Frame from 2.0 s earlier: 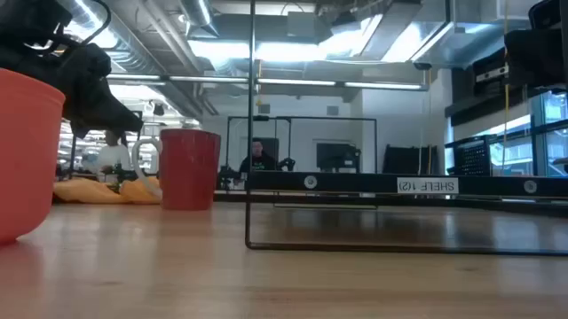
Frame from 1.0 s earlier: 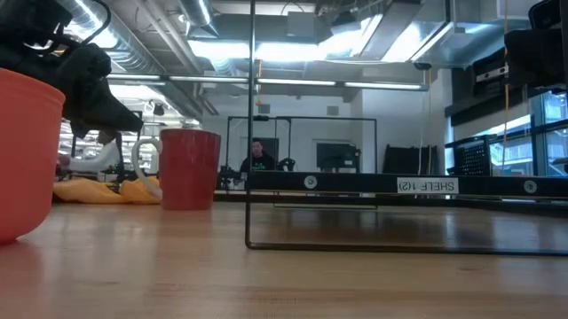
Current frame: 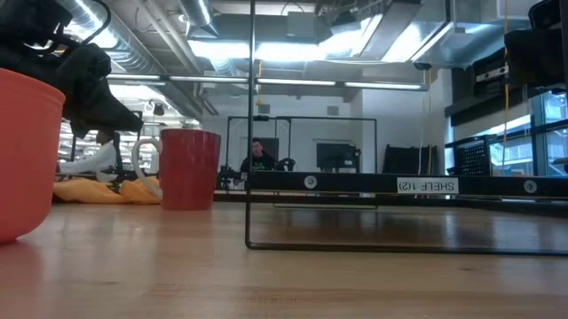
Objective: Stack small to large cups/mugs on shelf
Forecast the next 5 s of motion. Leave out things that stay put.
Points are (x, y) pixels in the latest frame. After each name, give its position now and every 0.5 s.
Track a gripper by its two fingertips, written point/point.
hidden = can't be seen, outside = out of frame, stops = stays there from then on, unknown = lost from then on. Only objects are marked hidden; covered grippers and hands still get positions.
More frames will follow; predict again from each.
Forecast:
robot's right gripper: (511, 38)/(510, 39) (512, 38)/(510, 39) (511, 38)/(510, 39) (511, 38)/(510, 39) (511, 38)/(510, 39) (511, 38)/(510, 39) outside outside outside outside outside

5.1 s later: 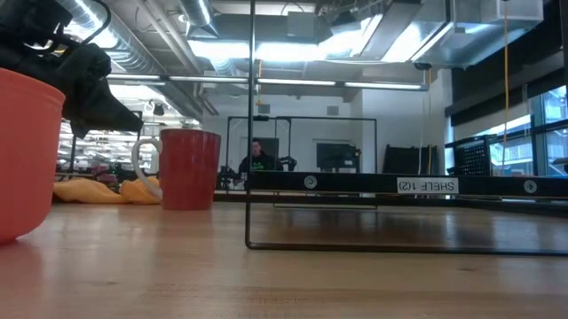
robot's left gripper: (141, 128)/(142, 125) (141, 128)/(142, 125) (141, 128)/(142, 125) (142, 128)/(142, 125) (141, 128)/(142, 125) (141, 127)/(143, 121) (149, 111)/(150, 105) (154, 97)/(155, 91) stops

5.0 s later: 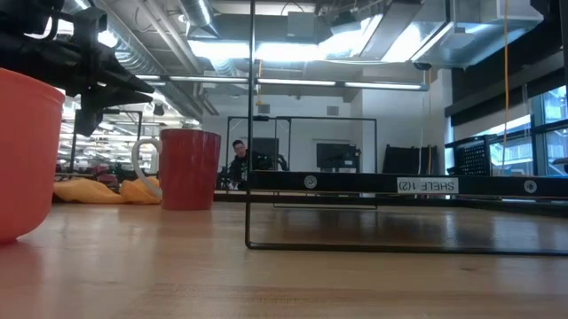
dark grey cup: hidden hidden hidden hidden hidden (479, 61) (354, 79) (262, 92) (217, 119) (218, 150) (219, 159)
robot's right gripper: outside outside outside outside outside (479, 40)/(479, 40) (350, 58)/(350, 58) (286, 86)/(286, 86) (248, 104)/(248, 104) (245, 122)/(245, 122) (247, 135)/(247, 135)

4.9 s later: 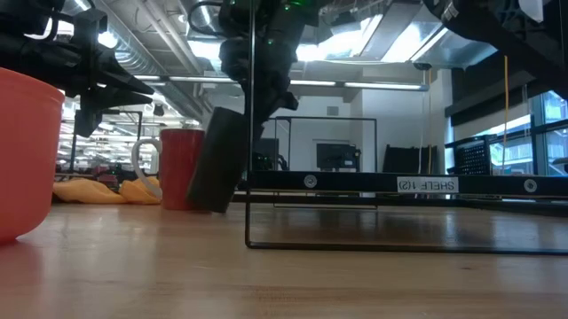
dark grey cup: (219, 159) (220, 160) (236, 152) (289, 116) (317, 115) (334, 138) (338, 142) stops
robot's left gripper: (153, 100)/(154, 93) (153, 100)/(154, 93) (153, 99)/(154, 93) (154, 98)/(154, 92) (153, 99)/(154, 92) (152, 102)/(153, 96) (151, 106)/(152, 100) (151, 106)/(152, 100) (158, 78)/(158, 71) (168, 84)/(170, 80) (187, 107)/(195, 103)
robot's right gripper: (248, 134)/(248, 134) (247, 135)/(247, 135) (255, 122)/(255, 122) (306, 88)/(306, 88) (330, 97)/(330, 97) (344, 119)/(344, 119) (343, 118)/(345, 119) (318, 83)/(324, 88) (308, 65)/(314, 72) (314, 37)/(319, 43) (327, 46)/(332, 50)

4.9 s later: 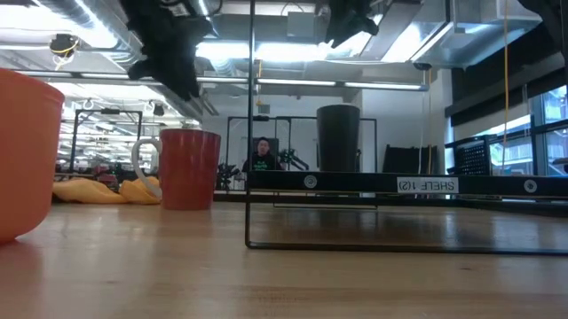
red mug with white handle: (183, 169) (183, 169) (183, 169) (184, 169) (186, 169) (213, 140) (247, 103) (285, 94) (315, 109) (324, 126) (327, 129)
robot's left gripper: (192, 102)/(198, 98) (171, 124)/(180, 121) (177, 139)/(185, 137) (181, 147)/(188, 145) (183, 148)/(185, 147) (190, 134)/(190, 134) (235, 80)/(235, 79) (279, 81)/(279, 80) (305, 93)/(305, 92) (312, 109)/(313, 108) (320, 107)/(323, 104)
robot's right gripper: (326, 44)/(331, 49) (329, 48)/(335, 52) (331, 50)/(337, 54) (332, 51)/(338, 54) (333, 52)/(339, 55) (353, 53)/(359, 56) (390, 32)/(397, 35) (400, 34)/(406, 36) stops

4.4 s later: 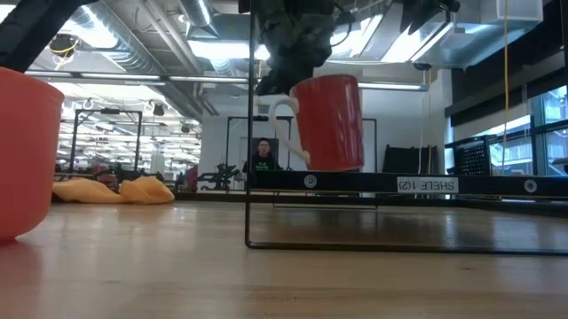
red mug with white handle: (323, 125) (327, 128) (330, 132) (334, 136) (332, 136) (332, 135) (333, 134) (335, 134) (335, 134) (336, 134) (341, 134)
robot's left gripper: (309, 110)/(311, 108) (317, 108)/(320, 105) (320, 107)/(324, 103) (321, 108)/(325, 104) (318, 117)/(321, 114) (327, 117)/(330, 113) (332, 114)/(335, 110) (321, 110)/(325, 106) (300, 104)/(303, 102) (291, 118)/(294, 115) (309, 117)/(312, 113)

